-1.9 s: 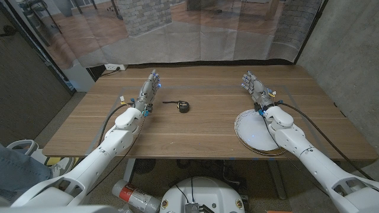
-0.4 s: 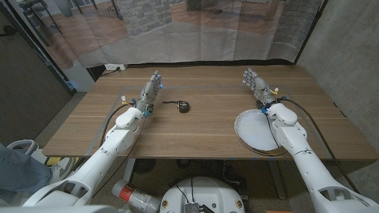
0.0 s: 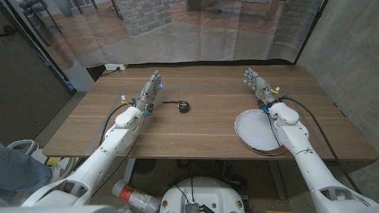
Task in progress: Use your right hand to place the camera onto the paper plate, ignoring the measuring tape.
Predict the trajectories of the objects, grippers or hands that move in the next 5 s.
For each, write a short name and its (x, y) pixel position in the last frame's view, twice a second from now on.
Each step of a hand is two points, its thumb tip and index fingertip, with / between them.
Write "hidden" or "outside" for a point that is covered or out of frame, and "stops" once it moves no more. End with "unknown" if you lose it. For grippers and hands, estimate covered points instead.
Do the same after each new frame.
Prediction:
right robot hand: (250, 73)/(249, 67) (252, 73)/(250, 67) (253, 71)/(251, 66) (255, 70)/(253, 65) (257, 69)/(254, 65) (259, 69)/(256, 66) (260, 70)/(257, 66) (260, 69)/(260, 66) (259, 67)/(264, 65) (259, 69)/(264, 65) (257, 70)/(263, 66)

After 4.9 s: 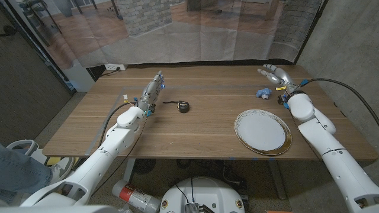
right robot hand: (258, 70)/(264, 66) (256, 73)/(263, 67) (257, 75)/(262, 67) (257, 78)/(262, 68) (257, 81)/(262, 69) (257, 83)/(262, 71) (256, 85)/(261, 72) (257, 87)/(262, 74) (257, 89)/(263, 75) (258, 90)/(263, 76) (257, 92)/(264, 78)

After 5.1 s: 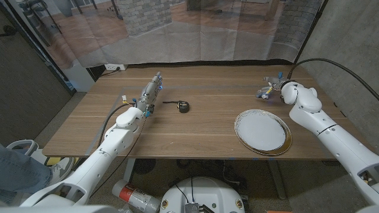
right robot hand: (257, 92)/(264, 79) (257, 93)/(264, 81) (257, 94)/(263, 82) (258, 94)/(263, 83) (259, 95)/(263, 85) (259, 96)/(263, 86) (260, 97)/(264, 88) (261, 97)/(265, 88) (262, 97)/(265, 88) (262, 95)/(265, 86) (261, 91)/(265, 83)

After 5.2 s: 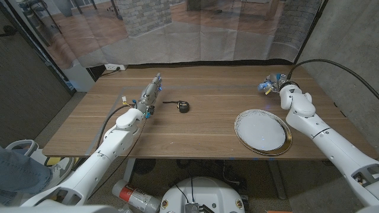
right robot hand: (261, 90)/(265, 81) (262, 86)/(265, 78) (263, 85)/(265, 76) (262, 85)/(264, 76) (263, 84)/(264, 75) (265, 85)/(265, 76) (265, 86)/(265, 77) (266, 87)/(266, 78) (267, 89)/(266, 80) (268, 92)/(267, 82) (268, 95)/(268, 85)

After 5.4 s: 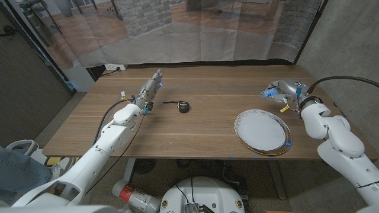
blue toy camera: (269, 93) (270, 97) (270, 100) (269, 103) (267, 107) (265, 111) (263, 116) (262, 120) (262, 123) (262, 126) (262, 127)
right robot hand: (269, 97)/(268, 87) (270, 100)/(269, 90) (270, 104)/(269, 92) (268, 107)/(267, 96) (267, 111)/(265, 100) (265, 115)/(263, 104) (263, 120)/(261, 109) (263, 124)/(261, 113) (263, 127)/(261, 116) (262, 130)/(261, 119) (262, 131)/(260, 120)

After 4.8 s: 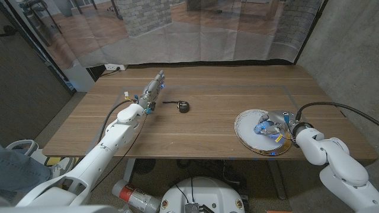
right robot hand: (262, 131)/(261, 120) (262, 131)/(260, 120) (262, 131)/(259, 119) (263, 130)/(259, 118) (264, 130)/(259, 117) (264, 128)/(260, 115) (265, 126)/(261, 114) (264, 121)/(262, 108) (262, 112)/(261, 99) (259, 102)/(258, 91) (256, 94)/(256, 84)

